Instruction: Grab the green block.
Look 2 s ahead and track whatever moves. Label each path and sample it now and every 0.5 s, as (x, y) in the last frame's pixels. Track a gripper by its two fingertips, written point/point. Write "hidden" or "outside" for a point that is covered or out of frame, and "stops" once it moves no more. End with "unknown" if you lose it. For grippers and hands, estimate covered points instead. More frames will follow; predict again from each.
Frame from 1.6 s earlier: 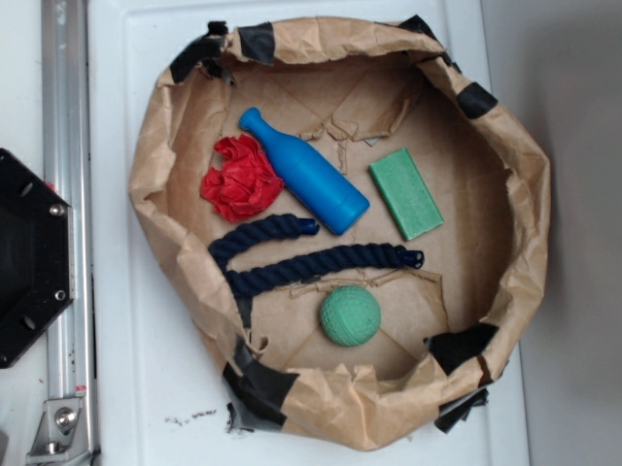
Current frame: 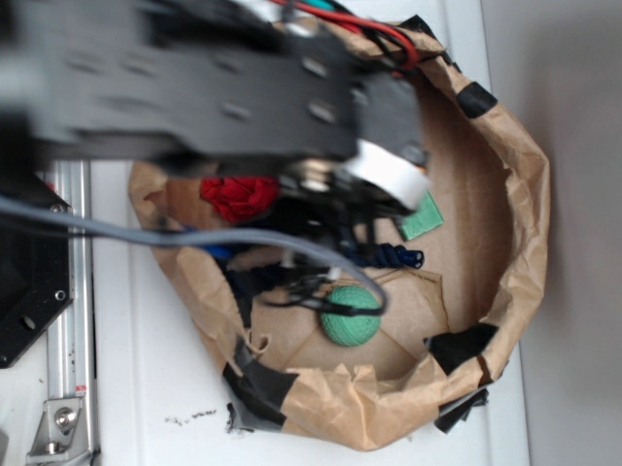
blue plastic bottle: hidden hidden (311, 174) (308, 172) (295, 172)
dark blue rope: (299, 252) (298, 251) (298, 247) (299, 240) (297, 238)
black robot gripper: (316, 254)/(335, 199) (360, 241)/(378, 184) (388, 227)/(410, 175) (390, 212)/(425, 176) (381, 219)/(413, 175)

